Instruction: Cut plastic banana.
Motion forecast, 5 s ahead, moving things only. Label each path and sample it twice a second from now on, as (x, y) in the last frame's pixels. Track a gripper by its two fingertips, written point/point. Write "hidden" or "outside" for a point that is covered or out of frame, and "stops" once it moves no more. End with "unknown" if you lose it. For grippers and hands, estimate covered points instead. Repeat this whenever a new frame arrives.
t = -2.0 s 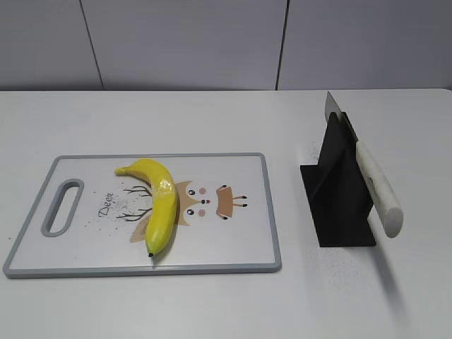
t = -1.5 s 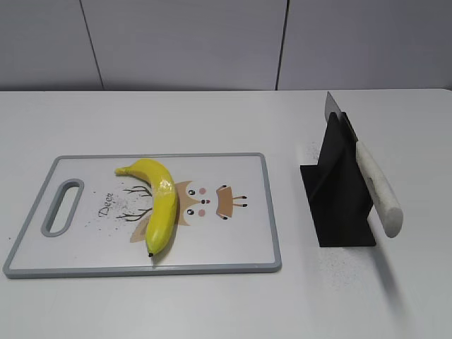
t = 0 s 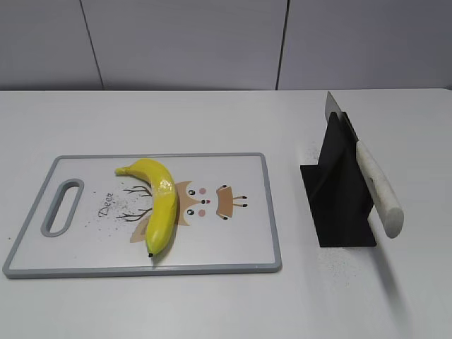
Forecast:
knife with white handle: (360, 157) (360, 157) (360, 157) (360, 156) (372, 132) (389, 68) (339, 43) (279, 23) (205, 58) (172, 70) (175, 104)
robot's left gripper: outside outside outside outside outside outside outside outside (45, 40)/(49, 82) (94, 93)/(94, 120) (107, 132)/(107, 133)
robot's right gripper: outside (428, 193)/outside (365, 193)/(408, 193) (365, 218)/(379, 219) (373, 188)/(387, 190) (407, 115)/(421, 117) (385, 58)/(398, 55) (318, 52)/(325, 45) (262, 83)/(263, 75) (240, 88)/(239, 80) (244, 117)/(243, 110)

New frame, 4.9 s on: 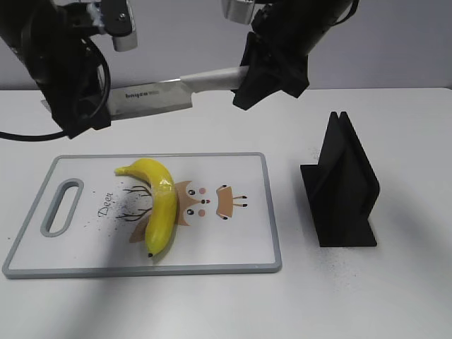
knife with white handle: (174, 93) (178, 142) (183, 172) (191, 143) (200, 114) (246, 100) (310, 93) (374, 86) (376, 107) (370, 131) (363, 156)
robot's left gripper: (102, 122)/(102, 123) (123, 192)/(123, 193) (124, 203)/(124, 204) (107, 148)/(107, 148) (108, 105)/(109, 139) (24, 100)/(54, 127) outside outside outside stops
robot's right gripper: (243, 106)/(242, 99) (246, 178)/(246, 172) (250, 189)/(250, 182) (254, 133)/(253, 125) (259, 115)/(258, 108) (293, 94)/(298, 88) (331, 103)/(343, 100) (382, 121)/(397, 122) (387, 156)/(402, 157) (378, 171)/(393, 172) (372, 191)/(390, 192)

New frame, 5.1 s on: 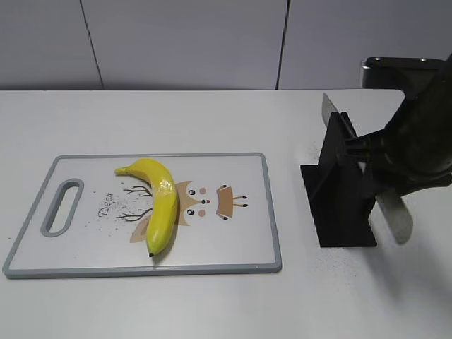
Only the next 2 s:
robot's right gripper: (368, 193)/(395, 194) (374, 196)/(428, 186) outside outside outside

